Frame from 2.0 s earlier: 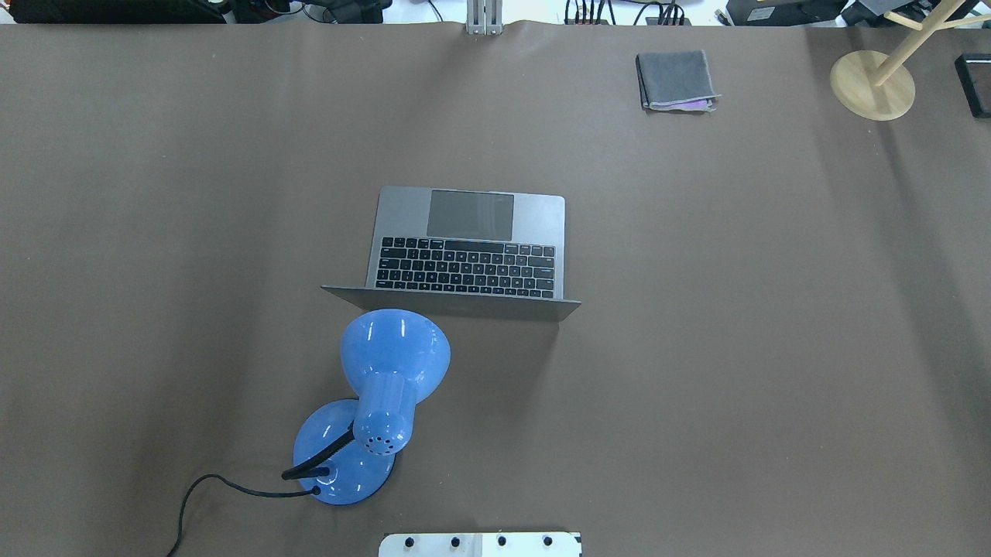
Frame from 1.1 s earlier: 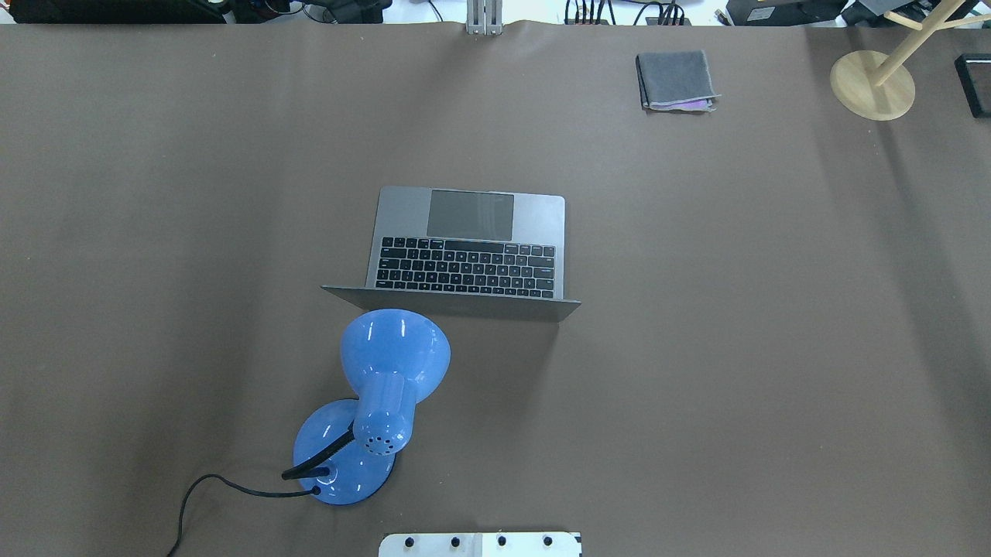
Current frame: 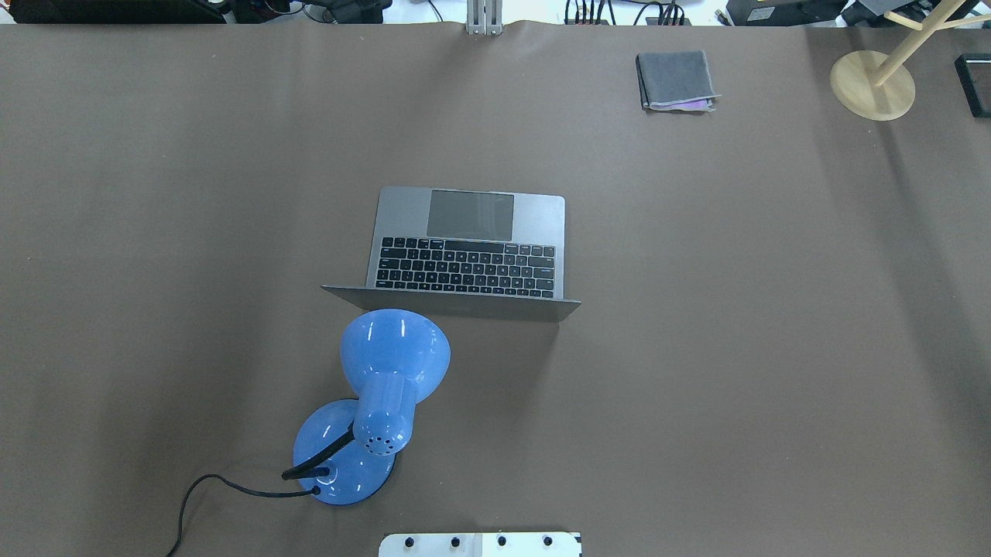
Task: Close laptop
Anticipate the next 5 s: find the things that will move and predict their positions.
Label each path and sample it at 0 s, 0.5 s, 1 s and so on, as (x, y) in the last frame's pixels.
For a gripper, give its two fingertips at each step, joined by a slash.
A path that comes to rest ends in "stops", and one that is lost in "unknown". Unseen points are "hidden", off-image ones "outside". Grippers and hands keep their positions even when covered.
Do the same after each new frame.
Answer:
robot's left gripper: outside outside outside/(49, 132) (143, 214)/(196, 200) (202, 261)/(242, 250) (264, 306)/(264, 306) (310, 361)/(310, 361) (355, 380)/(355, 380) (372, 374)/(372, 374) (371, 347)/(371, 347) (387, 319)/(387, 319)
robot's right gripper: outside outside (857, 146)/(908, 151) (739, 226)/(794, 233) (696, 342)/(739, 346) (697, 383)/(698, 383) (657, 412)/(657, 412) (585, 414)/(585, 414) (559, 393)/(559, 393) (548, 367)/(548, 367) (530, 328)/(530, 328)

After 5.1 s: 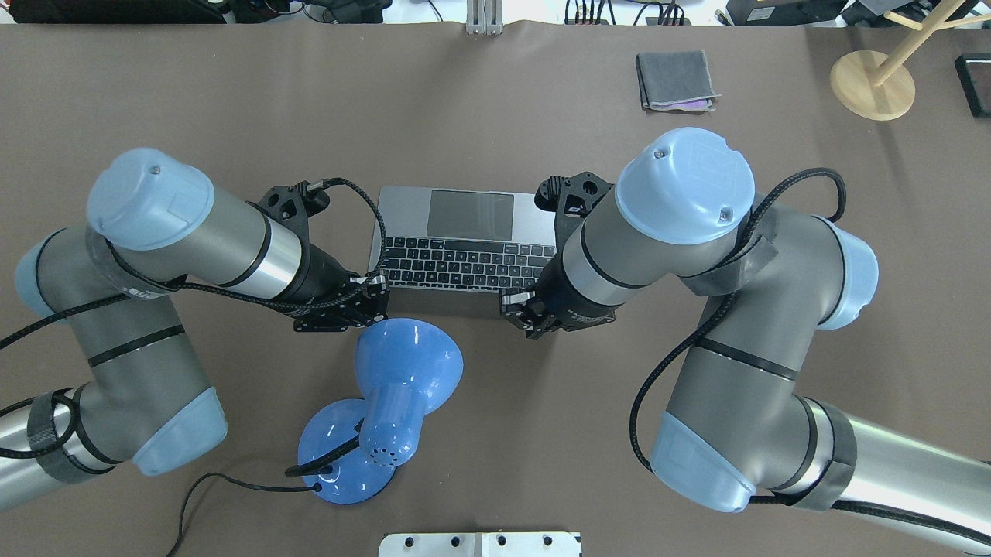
robot's left gripper: (391, 307)/(391, 307) (405, 264)/(405, 264) (415, 248)/(415, 248) (427, 230)/(427, 230) (425, 225)/(425, 225) (434, 223)/(434, 223) (434, 229)/(434, 229) (435, 217)/(435, 217) (410, 190)/(414, 189) (256, 149)/(306, 150) (81, 185)/(140, 193)
robot's right gripper: (530, 316)/(530, 316) (526, 276)/(526, 276) (506, 241)/(506, 241) (499, 207)/(499, 207) (499, 205)/(499, 205) (495, 207)/(495, 207) (491, 202)/(491, 202) (496, 186)/(496, 186) (538, 153)/(542, 154) (691, 132)/(735, 131) (879, 144)/(938, 132)

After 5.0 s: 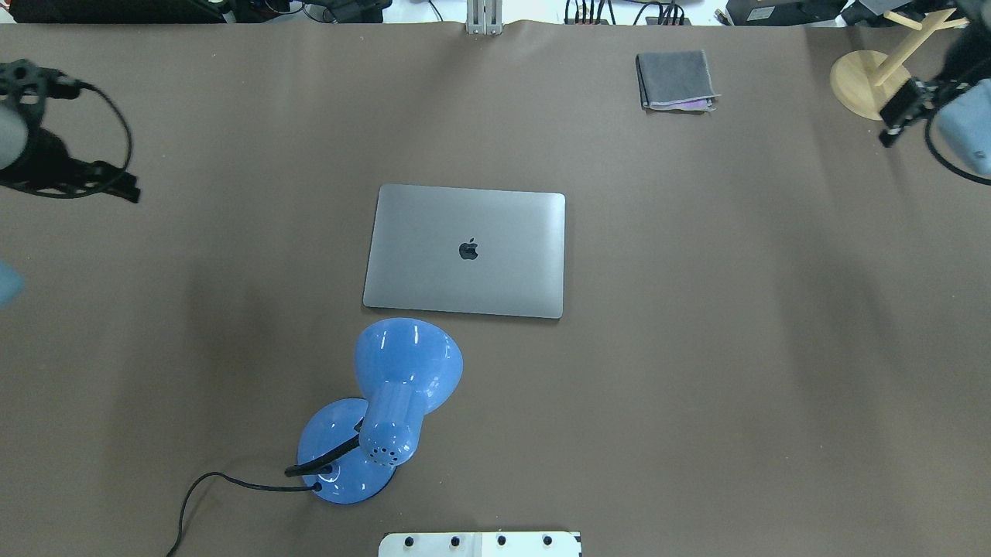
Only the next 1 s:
robot's left gripper: (81, 185)/(140, 193) outside outside
robot's right gripper: (879, 144)/(938, 132) outside outside

